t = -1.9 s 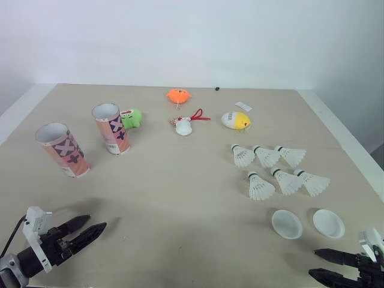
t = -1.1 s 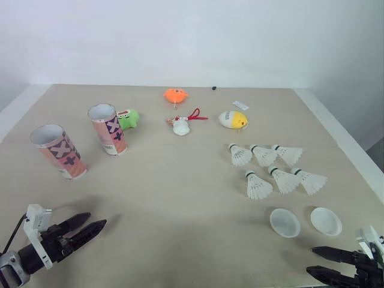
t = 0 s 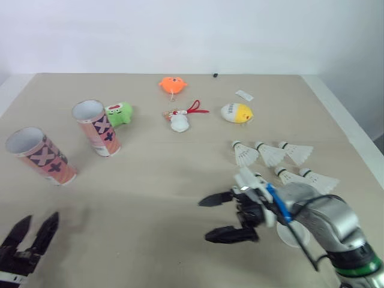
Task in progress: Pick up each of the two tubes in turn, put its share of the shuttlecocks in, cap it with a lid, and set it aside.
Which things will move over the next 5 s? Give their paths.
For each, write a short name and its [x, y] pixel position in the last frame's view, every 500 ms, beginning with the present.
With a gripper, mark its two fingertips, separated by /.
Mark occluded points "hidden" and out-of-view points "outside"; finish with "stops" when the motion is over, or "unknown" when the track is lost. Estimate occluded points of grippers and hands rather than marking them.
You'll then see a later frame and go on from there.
pink patterned tube: [41, 157] [42, 155] [49, 149] [53, 147] [48, 146] [52, 151] [105, 178] [129, 180] [139, 184] [141, 188] [138, 194]
white shuttlecock: [264, 187] hidden hidden hidden hidden hidden [260, 184] [260, 184] [262, 185] [264, 182] [254, 181]
left gripper: [32, 215]/[58, 212] [23, 181]/[56, 178] [48, 173]/[77, 171] [55, 162]/[84, 161] [52, 156]/[80, 154] [60, 160]/[86, 164] [101, 188]/[112, 204] [118, 184]/[122, 201] [126, 189]/[131, 206] [128, 194]/[133, 212] [123, 203]/[128, 221]
right gripper: [204, 238]/[198, 204] [162, 187]/[172, 164] [162, 163]/[177, 144] [164, 159]/[181, 141] [167, 162]/[184, 143] [182, 179]/[192, 156] [217, 201]/[227, 173] [225, 220]/[247, 205] [235, 203]/[258, 197] [234, 190]/[257, 186] [246, 187]/[251, 187]

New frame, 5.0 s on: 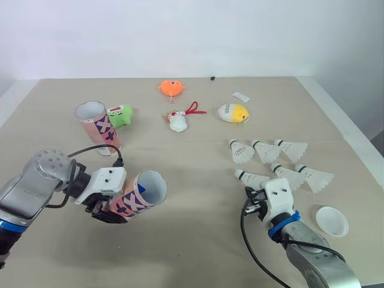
pink patterned tube: [138, 194] [136, 197] [137, 194] [139, 193] [143, 193] [148, 194] [153, 195] stops
white shuttlecock: [254, 181] [217, 165] [186, 170] [157, 179] [152, 188] [153, 191] [157, 191] [158, 191] [158, 191] hidden hidden
white shuttlecock: [242, 152] [237, 150] [238, 150] hidden [246, 152] [245, 151] [241, 149] [228, 141] [208, 136] [186, 161] [164, 185]
white round plastic lid: hidden [286, 221] [286, 222] [288, 223] [291, 225] [292, 225] [291, 224] [289, 223] stops
left gripper: [123, 203]/[128, 221] [119, 205]/[124, 224] [121, 203]/[125, 222] [124, 201]/[128, 220] [128, 202]/[132, 221] [132, 204]/[137, 223] [137, 205]/[141, 225] stops
right gripper: [246, 187]/[251, 187] [211, 178]/[217, 172] [187, 181]/[190, 175] [171, 188]/[163, 167] [207, 178]/[217, 160] [222, 169]/[239, 155] [223, 160]/[239, 151] [222, 148]/[226, 145] [208, 150]/[212, 144] [199, 180]/[196, 166] [190, 211]/[180, 188]

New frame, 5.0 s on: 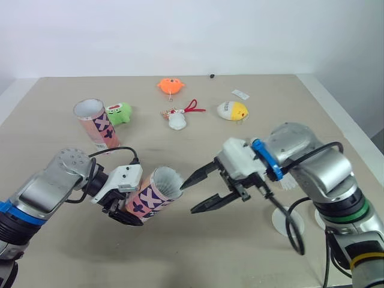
pink patterned tube: [155, 194] [159, 195] [163, 195] stops
white shuttlecock: [286, 176] [289, 177] [290, 176] [289, 175] [284, 173] [262, 171] [223, 168] [183, 177] [173, 184] stops
left gripper: [139, 205]/[143, 224] [144, 207]/[148, 226] [149, 207]/[153, 226] stops
right gripper: [190, 211]/[180, 188] [235, 209]/[235, 191] [275, 206]/[285, 193] [276, 193]/[290, 185] [273, 183]/[282, 179] [256, 181]/[260, 179] [222, 182]/[226, 177] [196, 191]/[191, 178] [190, 184]/[181, 156] [176, 181]/[173, 171] [170, 182]/[168, 177]

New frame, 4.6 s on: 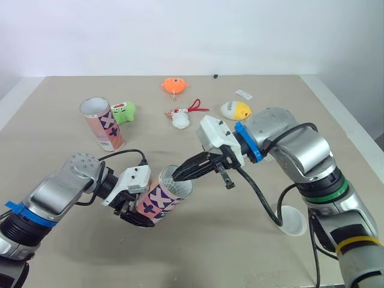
pink patterned tube: [164, 194] [163, 194] [163, 193] [174, 184] [186, 177] [192, 181] [200, 183] [204, 180] [203, 179] [200, 177] [199, 176]
white shuttlecock: [172, 185] [172, 184] [171, 184] [179, 175] [187, 167] [192, 170] [200, 175] [205, 173] [203, 172] [200, 169] [200, 167]
white round plastic lid: [290, 220] [290, 220] [290, 220] [290, 220] [290, 220] [290, 219] [291, 218] [292, 213] [286, 208] [272, 196] [231, 174]
left gripper: [151, 206]/[155, 226] [150, 206]/[155, 225] [150, 205]/[154, 224] [168, 196]/[172, 216] [188, 188]/[192, 209] [198, 190]/[202, 209] [206, 190]/[209, 208] [210, 187]/[213, 205] [209, 186]/[212, 204] [206, 185]/[209, 202] [206, 185]/[208, 202]
right gripper: [173, 181]/[172, 176] [169, 182]/[167, 178] [165, 184]/[162, 179] [200, 170]/[198, 166] [239, 160]/[239, 157] [256, 179]/[257, 176] [298, 197]/[303, 185] [294, 212]/[297, 191] [282, 210]/[282, 193] [267, 186]/[269, 180] [225, 160]/[224, 155]

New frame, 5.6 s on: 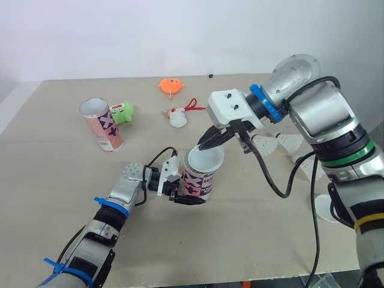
pink patterned tube: [199, 176] [199, 176] [198, 176] [197, 176] [196, 176] [196, 176] [196, 176] [194, 176] stops
white round plastic lid: [206, 157] [201, 161] [199, 162] [199, 162] [197, 162] [197, 162] [197, 162] [195, 162] stops
left gripper: [205, 184]/[207, 202] [204, 185]/[206, 202] [202, 184]/[204, 202] [201, 185]/[204, 203] [200, 185]/[202, 202] [200, 185]/[202, 202] [200, 185]/[202, 202] [198, 184]/[201, 202] stops
right gripper: [199, 149]/[197, 145] [190, 153]/[188, 149] [187, 155]/[184, 147] [189, 159]/[182, 135] [191, 157]/[183, 122] [201, 162]/[198, 152] [196, 166]/[194, 162] [185, 166]/[183, 162] [179, 163]/[177, 159] [178, 156]/[179, 151] [185, 156]/[185, 151]

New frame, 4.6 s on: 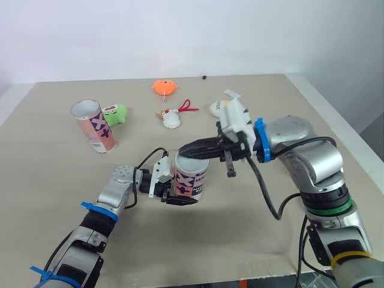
pink patterned tube: [191, 176] [192, 176] [193, 176] [194, 177] [194, 177] [189, 177] [184, 177] [179, 178] [174, 175] [168, 175] [217, 129]
white round plastic lid: [193, 160] [193, 161] [195, 161] [199, 162] [198, 162] [192, 162] [186, 163] [180, 163] [174, 161] [166, 159] [225, 106]
left gripper: [196, 184]/[199, 202] [196, 184]/[199, 202] [196, 185]/[198, 202] [196, 185]/[198, 203] [196, 185]/[198, 203] [182, 183]/[184, 204] [168, 181]/[170, 205] [154, 179]/[156, 206] [142, 182]/[147, 213] [138, 185]/[144, 216] [160, 165]/[168, 193]
right gripper: [178, 154]/[179, 150] [186, 156]/[187, 152] [191, 159]/[192, 155] [191, 164]/[192, 160] [186, 163]/[187, 159] [193, 177]/[195, 166] [200, 191]/[204, 174] [207, 205]/[213, 181] [183, 203]/[189, 178] [169, 199]/[175, 177] [206, 152]/[214, 138]

